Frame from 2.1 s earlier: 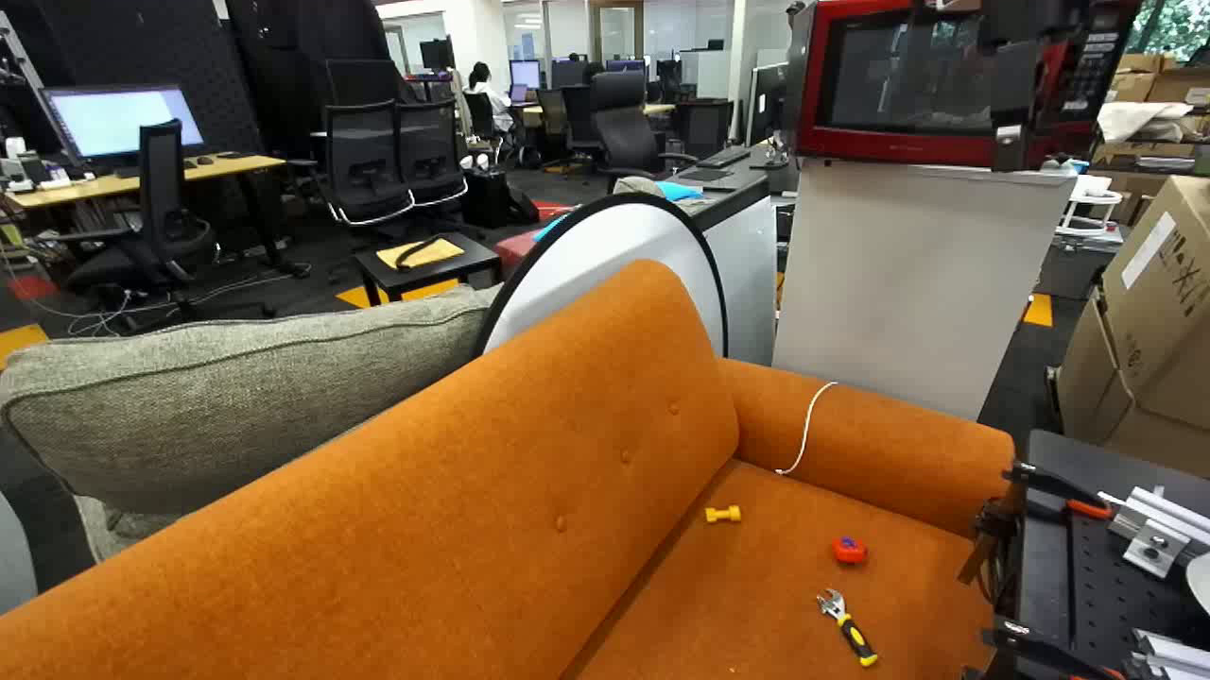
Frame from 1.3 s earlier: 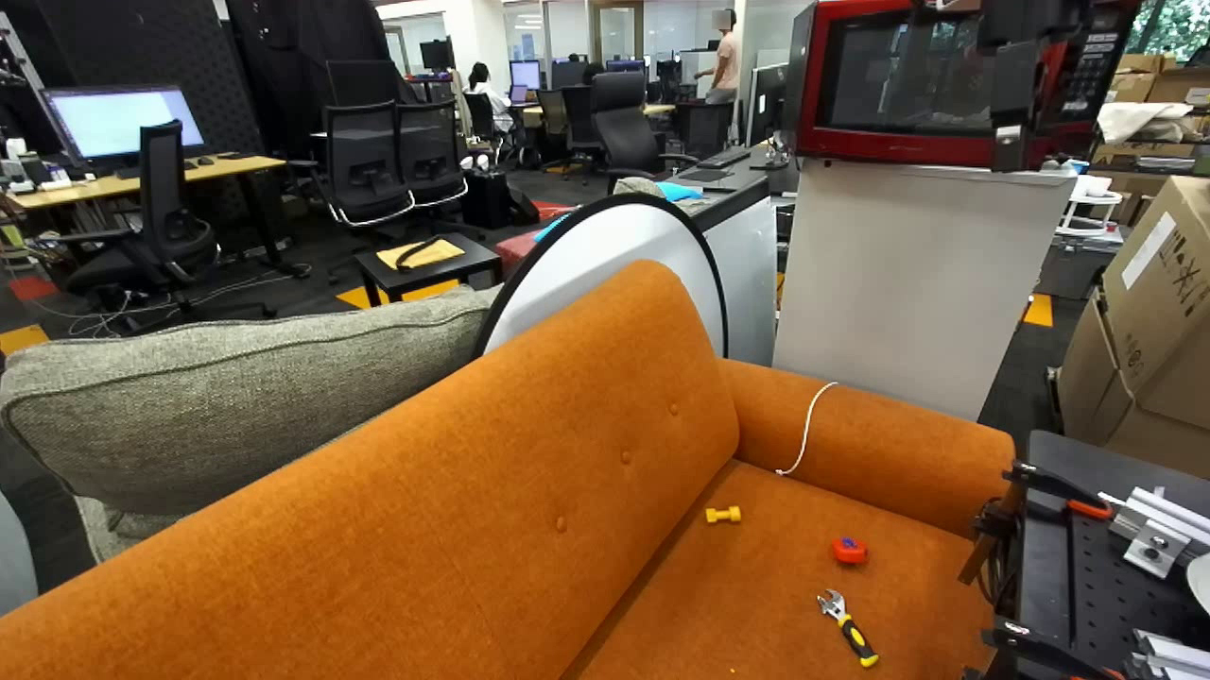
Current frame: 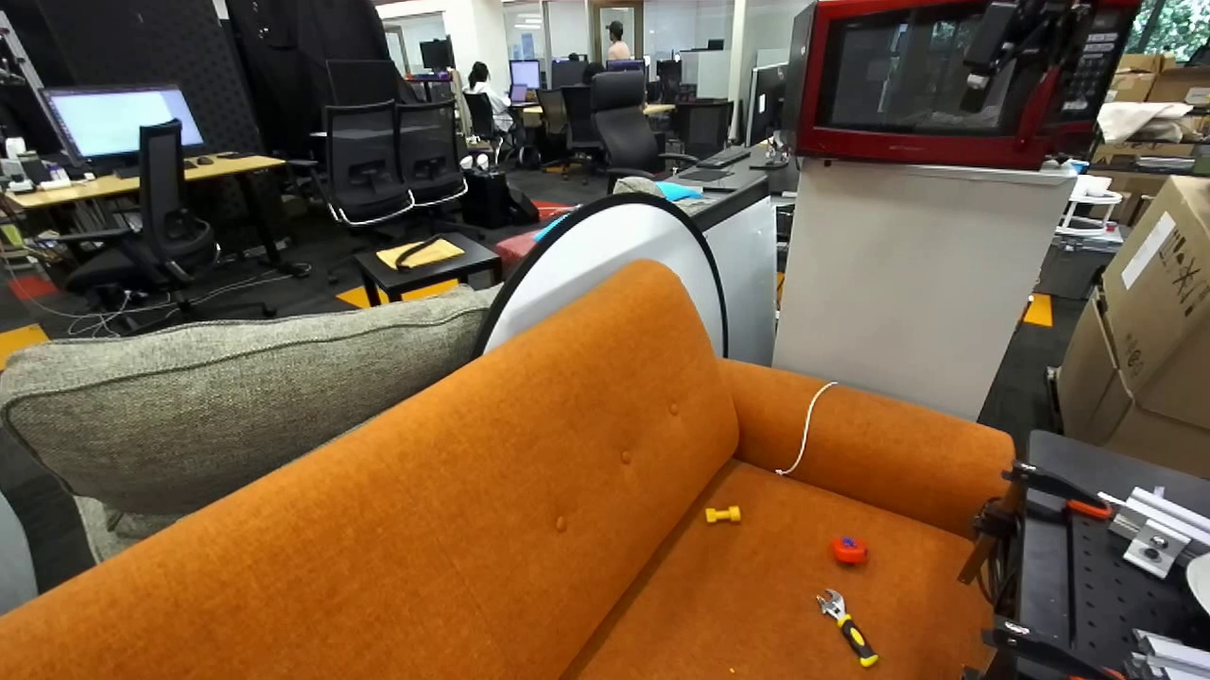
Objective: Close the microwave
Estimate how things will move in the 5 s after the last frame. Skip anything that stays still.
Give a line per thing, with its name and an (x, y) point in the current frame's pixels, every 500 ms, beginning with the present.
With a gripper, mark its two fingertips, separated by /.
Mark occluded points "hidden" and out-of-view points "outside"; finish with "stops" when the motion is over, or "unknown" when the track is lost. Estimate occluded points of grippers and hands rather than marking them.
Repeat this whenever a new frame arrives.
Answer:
black robot gripper: (968, 110)/(989, 98) (961, 108)/(978, 96) (984, 106)/(997, 98) (993, 103)/(1006, 97) (1011, 83)/(1024, 80) (1046, 56)/(1058, 56) (1056, 51)/(1067, 51) (1065, 51)/(1077, 51) (1030, 67)/(1042, 67) (1000, 77)/(1012, 77) (987, 89)/(998, 89)

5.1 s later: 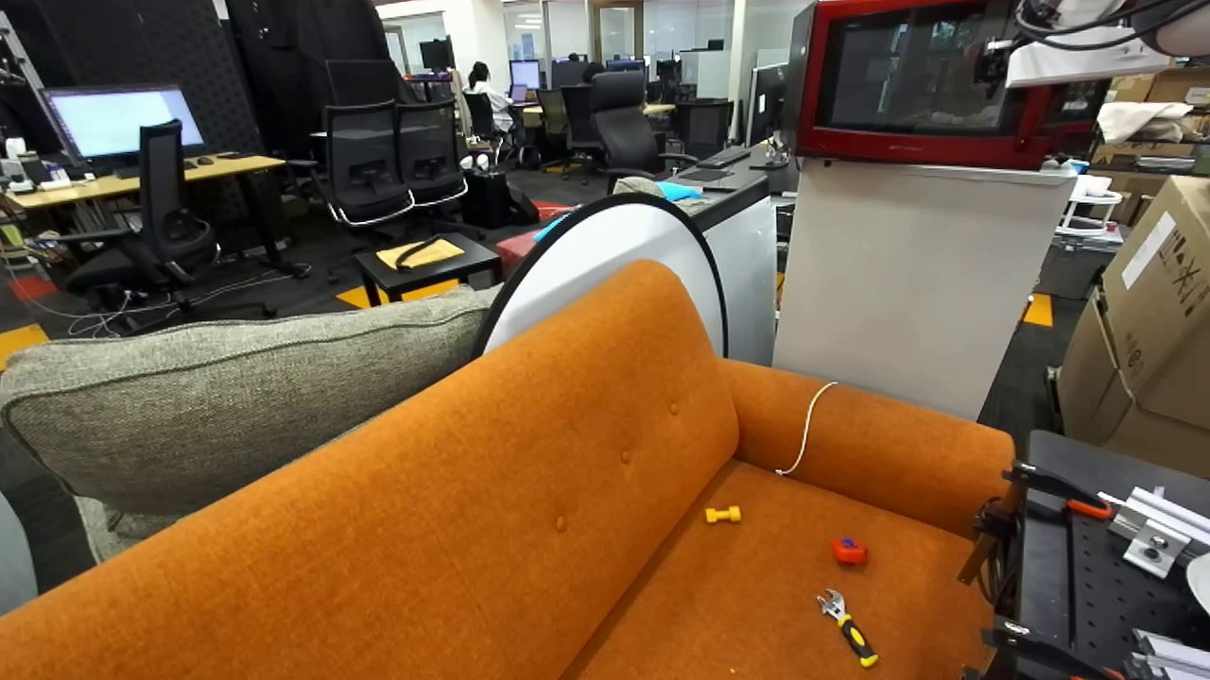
black robot gripper: (985, 91)/(996, 91) (1001, 81)/(1012, 81) (997, 77)/(1008, 77) (987, 73)/(999, 73) (981, 67)/(992, 67) (981, 61)/(993, 61) (985, 54)/(997, 54) (990, 45)/(1001, 45) (1000, 37)/(1011, 37) (1018, 32)/(1029, 32) (1024, 31)/(1036, 31)

